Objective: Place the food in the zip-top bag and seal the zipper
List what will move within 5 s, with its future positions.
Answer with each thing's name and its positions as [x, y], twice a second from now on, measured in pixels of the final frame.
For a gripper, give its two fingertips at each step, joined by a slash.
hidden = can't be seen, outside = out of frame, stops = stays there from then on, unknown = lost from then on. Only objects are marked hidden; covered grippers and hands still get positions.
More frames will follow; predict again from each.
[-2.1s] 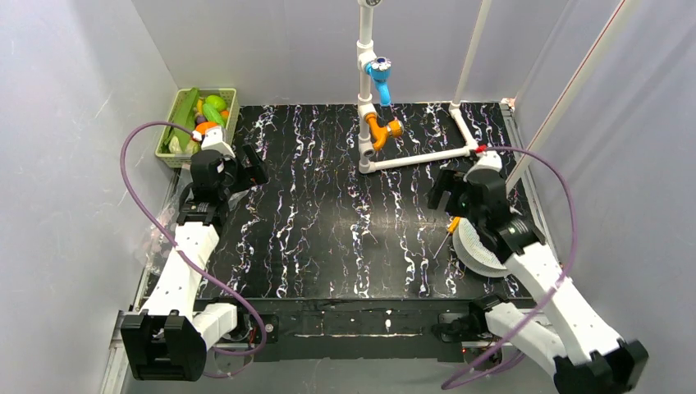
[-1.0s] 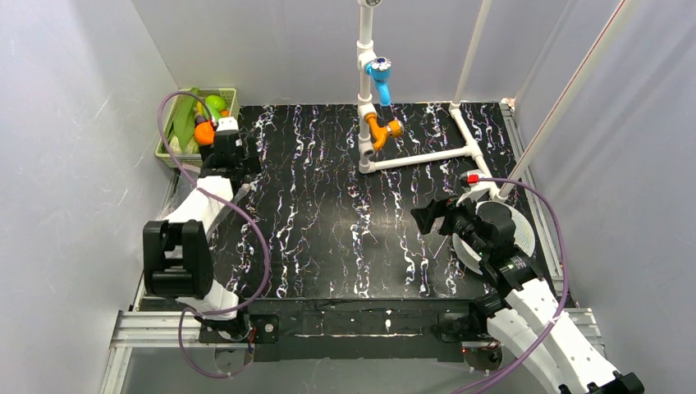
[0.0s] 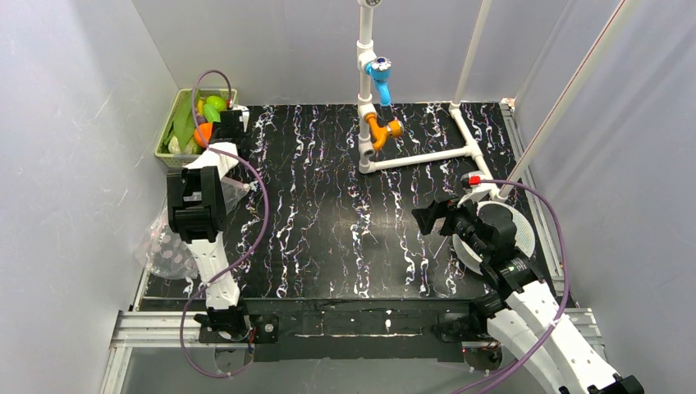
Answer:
light green produce basket: [197, 128] [213, 133] [240, 141] [253, 145] stops
clear zip-top bag with pink zipper: [189, 227] [194, 243] [198, 247] [199, 249] [199, 249] [221, 248] [310, 237] [375, 208] [371, 207] [367, 206] [373, 209]
long leafy green vegetable: [182, 122] [199, 129] [226, 134] [238, 136] stops
bumpy green cucumber: [213, 115] [227, 122] [256, 131] [269, 134] stops
robot's left gripper: [219, 149]/[236, 152] [246, 150]/[249, 151] [281, 168]/[285, 169] [237, 177]/[266, 173] [222, 217]/[236, 210] [267, 209]/[267, 209] [361, 239]/[361, 239] [378, 226]/[378, 226] [368, 228]/[368, 228] [367, 223]/[367, 223] [350, 207]/[368, 228]
robot's right gripper: [414, 208]/[441, 203] [414, 208]/[441, 203] [415, 208]/[442, 202] [415, 208]/[442, 203] [414, 209]/[442, 204] [412, 211]/[439, 206] [403, 220]/[429, 221] [398, 227]/[420, 235] [379, 222]/[400, 233] [383, 225]/[383, 225] [408, 214]/[408, 214]

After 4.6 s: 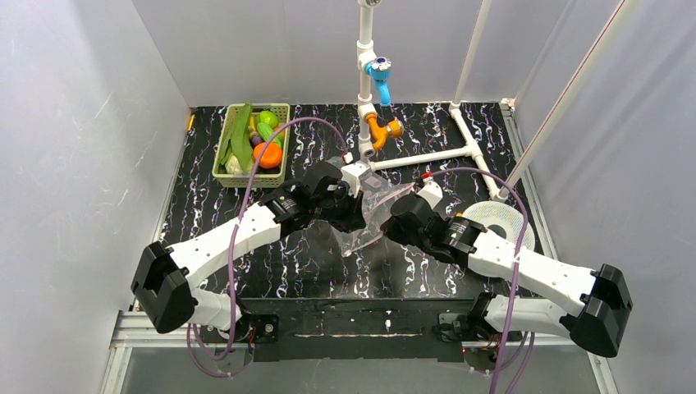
light green produce basket: [253, 145] [253, 145] [253, 145] [253, 145] [253, 145] [254, 146] [255, 149] [257, 153] [260, 159] [266, 173] [265, 176]
clear zip-top bag with pink zipper: [367, 206] [374, 209] [381, 213] [386, 216] [379, 215] [373, 214] stops
long leafy green vegetable: [238, 136] [238, 136] [238, 136] [238, 136] [238, 136] [238, 137] [238, 139] [238, 142] [240, 150] [248, 175] [246, 176]
bumpy green cucumber: [269, 134] [269, 134] [269, 134] [269, 134] [269, 134] [269, 135] [270, 138] [271, 140] [273, 146] [278, 160] [277, 162]
robot's left gripper: [367, 224]/[367, 224] [355, 210]/[372, 229] [310, 180]/[339, 200] [286, 177]/[319, 191] [251, 167]/[285, 167] [223, 148]/[253, 139] [212, 159]/[235, 148] [218, 162]/[239, 151] [235, 196]/[258, 181] [228, 164]/[251, 153] [242, 170]/[248, 167]
robot's right gripper: [384, 226]/[384, 226] [399, 214]/[399, 214] [473, 210]/[473, 210] [365, 232]/[365, 232] [359, 229]/[359, 229] [364, 229]/[364, 229] [358, 228]/[358, 228] [358, 228]/[358, 228] [361, 231]/[361, 231] [364, 234]/[364, 234] [355, 234]/[355, 234]

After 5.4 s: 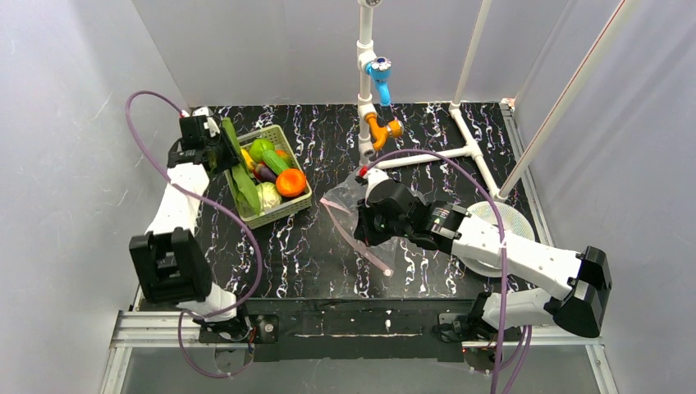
clear zip-top bag with pink zipper: [367, 217] [376, 211] [383, 205] [380, 207] [383, 230] [391, 237] [394, 235] [391, 233] [386, 230] stops
long leafy green vegetable: [239, 169] [264, 204] [298, 264] [321, 278] [329, 276] [328, 283] [331, 287] [340, 290] [349, 294] [359, 298] [353, 286]
robot's left gripper: [233, 161]/[240, 158] [267, 191]/[272, 190] [316, 262]/[319, 263] [339, 269]/[343, 270] [344, 263]/[349, 262] [343, 272]/[347, 271] [333, 263]/[348, 262] [323, 285]/[345, 293] [342, 290]/[359, 295] [351, 287]/[351, 287] [348, 266]/[348, 266]
robot's right gripper: [355, 235]/[355, 235] [364, 229]/[364, 229] [372, 219]/[372, 219] [366, 223]/[366, 223] [357, 244]/[357, 244] [362, 255]/[362, 255] [364, 255]/[364, 255] [359, 253]/[359, 253] [360, 255]/[360, 255] [359, 255]/[359, 255] [353, 256]/[353, 256]

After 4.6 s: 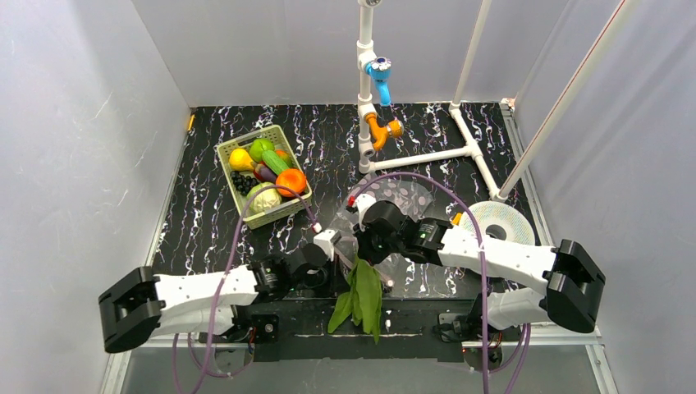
clear zip-top bag with pink zipper: [381, 227] [382, 230] [383, 233] [381, 237] [371, 234] [360, 231] [349, 227] [355, 224] [371, 226] [390, 232] [389, 232]
long leafy green vegetable: [360, 297] [350, 283] [342, 270] [345, 278] [341, 272] [337, 266] [340, 254] [360, 242] [372, 247] [397, 249] [397, 251]
robot's left gripper: [351, 287]/[351, 287] [348, 267]/[348, 267] [344, 253]/[344, 253] [322, 262]/[337, 270] [307, 253]/[322, 256] [325, 244]/[330, 246] [334, 211]/[334, 211] [344, 209]/[344, 209] [374, 201]/[374, 201] [327, 200]/[351, 209] [247, 174]/[279, 171]
robot's right gripper: [359, 255]/[359, 255] [353, 256]/[353, 256] [347, 257]/[347, 257] [347, 252]/[347, 252] [339, 243]/[339, 243] [339, 244]/[339, 244] [354, 232]/[354, 232] [365, 223]/[365, 223] [400, 208]/[400, 208] [398, 219]/[398, 219] [387, 219]/[387, 219]

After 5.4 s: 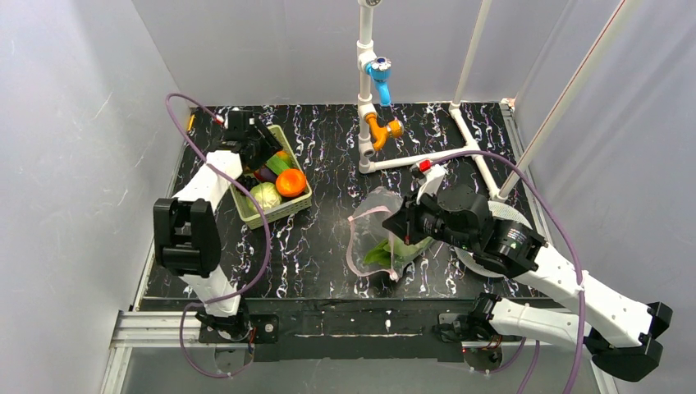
clear zip-top bag with pink zipper: [388, 233] [387, 233] [386, 234] [384, 234] [382, 233] [381, 233] [382, 233] [383, 232] [374, 228] stops
long leafy green vegetable: [396, 251] [395, 252] [394, 252] [391, 251] [389, 250] [390, 249] [390, 248] [389, 246] [385, 242] stops
bumpy green cucumber: [277, 162] [273, 158] [261, 139] [280, 155] [314, 243] [346, 279] [348, 269] [340, 261] [321, 283] [300, 302] [298, 304]
robot's left gripper: [266, 158]/[280, 148] [275, 167]/[283, 156] [262, 153]/[270, 146] [285, 160]/[292, 158] [329, 248]/[330, 255] [356, 271]/[362, 273] [359, 250]/[369, 253] [361, 235]/[367, 237] [308, 229]/[330, 236] [285, 281]/[311, 273] [294, 300]/[305, 273]
robot's right gripper: [384, 222]/[384, 222] [384, 222]/[384, 222] [383, 222]/[383, 222] [378, 223]/[378, 223] [373, 221]/[373, 221] [371, 223]/[371, 223] [370, 224]/[370, 224] [370, 225]/[370, 225] [351, 216]/[351, 216] [356, 215]/[356, 215] [356, 222]/[356, 222]

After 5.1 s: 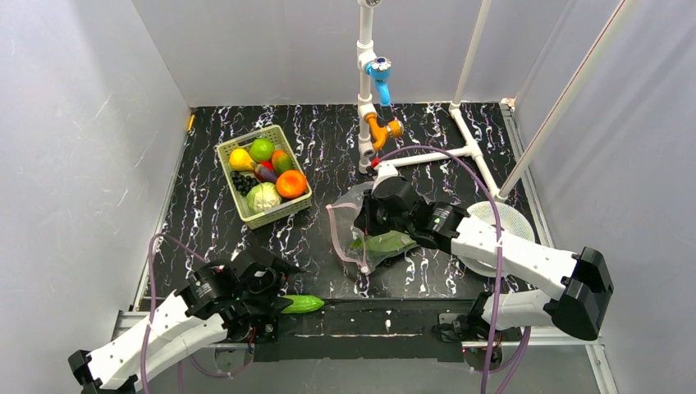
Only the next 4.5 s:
long leafy green vegetable: [382, 242] [384, 244] [385, 246] [386, 247] [387, 247] [386, 246] [382, 247] [375, 249] stops
bumpy green cucumber: [298, 304] [298, 304] [298, 304] [298, 302] [304, 285] [335, 260] [349, 251] [349, 243] stops
robot's left gripper: [293, 301]/[305, 274] [293, 303]/[305, 274] [289, 309]/[303, 282] [286, 316]/[297, 295] [294, 281]/[302, 269] [339, 250]/[348, 248] [350, 238]/[360, 241] [343, 216]/[354, 218] [341, 217]/[350, 215] [330, 223]/[351, 217]

